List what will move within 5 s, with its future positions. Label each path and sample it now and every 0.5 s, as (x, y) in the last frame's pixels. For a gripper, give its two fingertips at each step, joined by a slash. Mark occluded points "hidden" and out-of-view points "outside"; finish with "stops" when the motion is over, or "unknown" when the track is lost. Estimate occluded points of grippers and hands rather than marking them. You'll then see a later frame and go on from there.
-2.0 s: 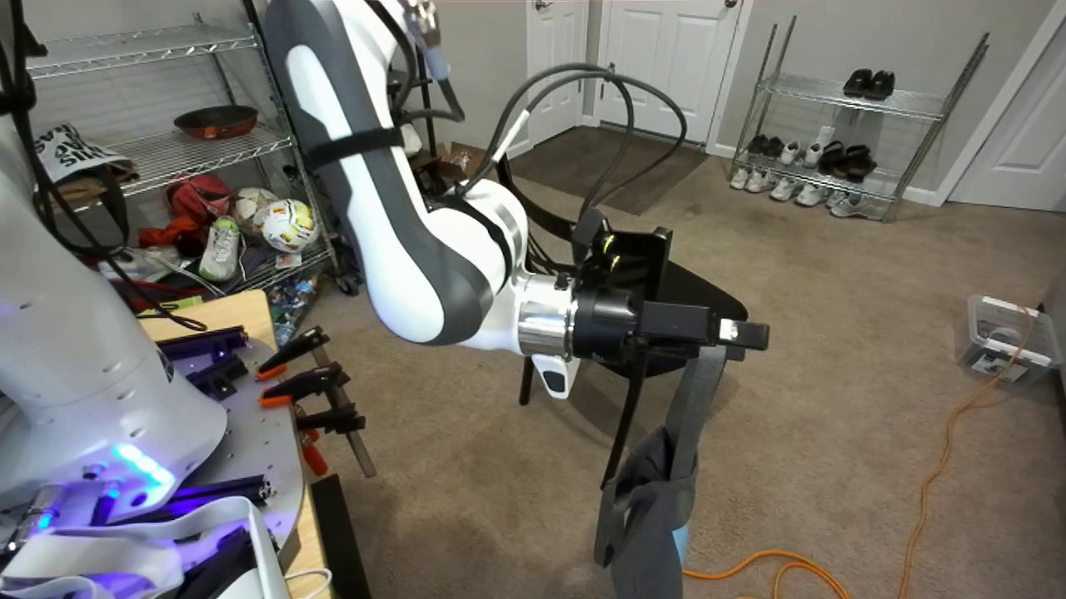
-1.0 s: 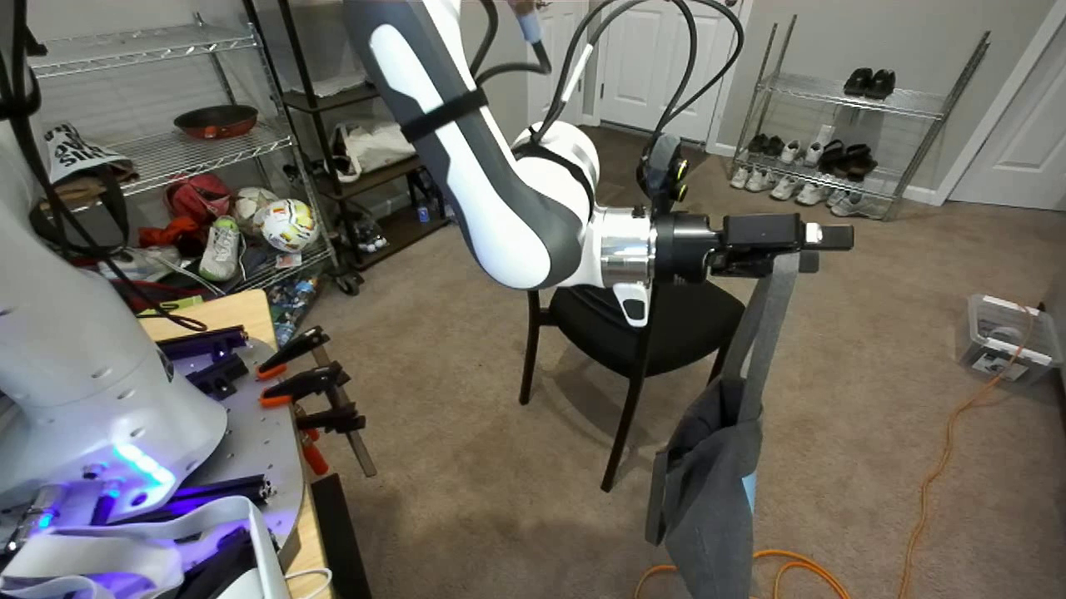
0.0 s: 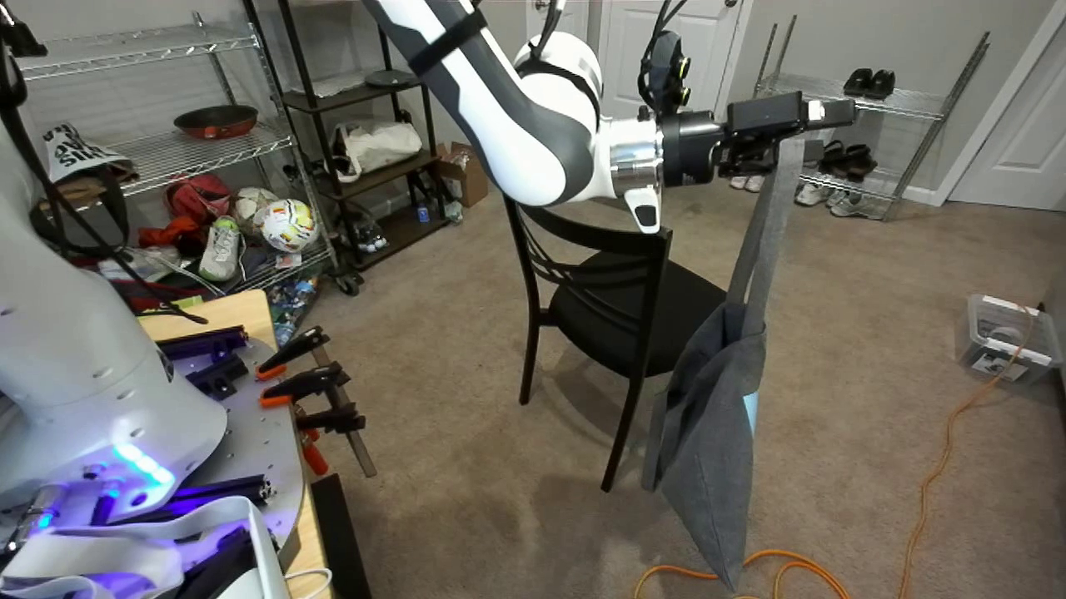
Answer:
gray tote bag with blue print: (713, 401) (695, 376) (703, 393) (716, 415) (705, 360) (697, 344) (685, 343) (672, 342) (667, 347) (665, 356) (656, 351)
gripper: (823, 145)/(852, 111) (818, 147)/(846, 114) (818, 184)/(845, 156) (825, 194)/(849, 169) (818, 154)/(840, 128) (778, 128)/(797, 104) (765, 131)/(783, 106) (719, 127)/(735, 102) (729, 124)/(749, 93) (754, 135)/(776, 103) (702, 121)/(720, 90)

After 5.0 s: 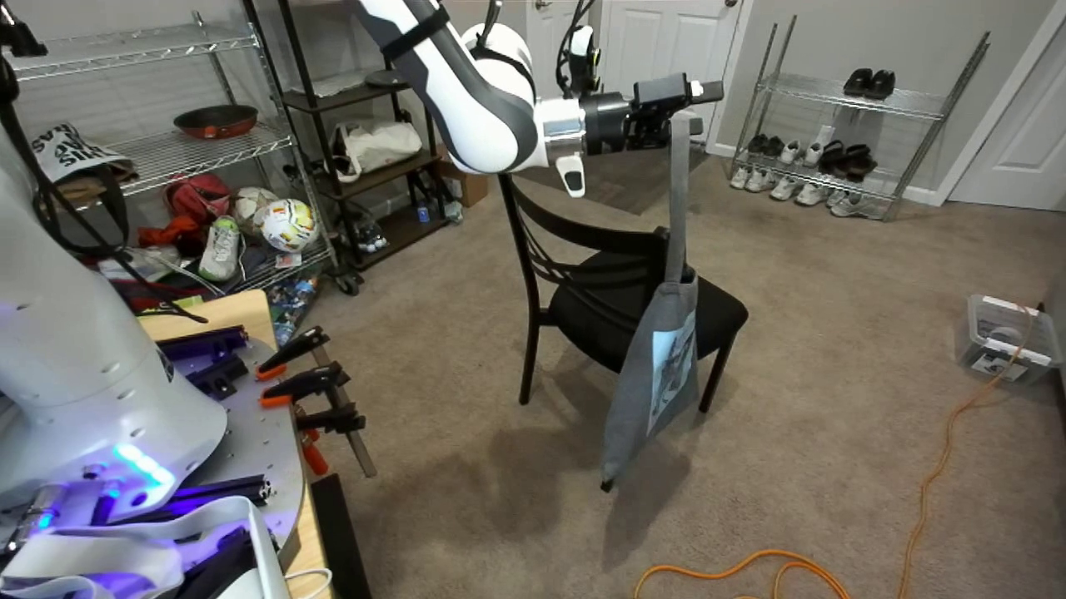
gray tote bag with blue print: (656, 351) (660, 347) (657, 343) (641, 341) (625, 338) (623, 341) (625, 346) (628, 350) (628, 351) stops
gripper: (702, 121)/(720, 90) (674, 117)/(691, 86) (694, 123)/(709, 91) (698, 99)/(700, 64) (672, 89)/(671, 54) (677, 123)/(677, 89) (661, 141)/(661, 108) (636, 141)/(628, 106) (622, 143)/(613, 108) (617, 152)/(614, 119) (613, 162)/(613, 134)

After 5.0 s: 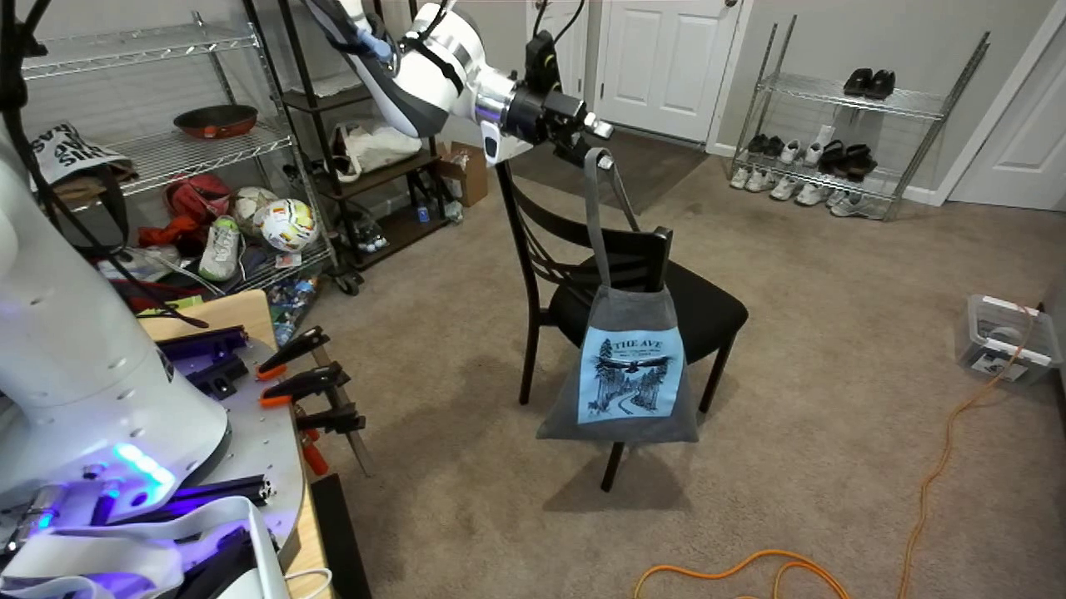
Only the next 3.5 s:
gray tote bag with blue print: (626, 359) (625, 357) (623, 354) (621, 349) (621, 349) (621, 349) (623, 351) (606, 389)
gripper: (613, 162)/(613, 134) (608, 165)/(608, 146) (602, 162)/(600, 155) (601, 161)/(598, 160) (596, 163)/(598, 164) (605, 157)/(603, 161) (596, 162)/(599, 166) (583, 162)/(594, 165)

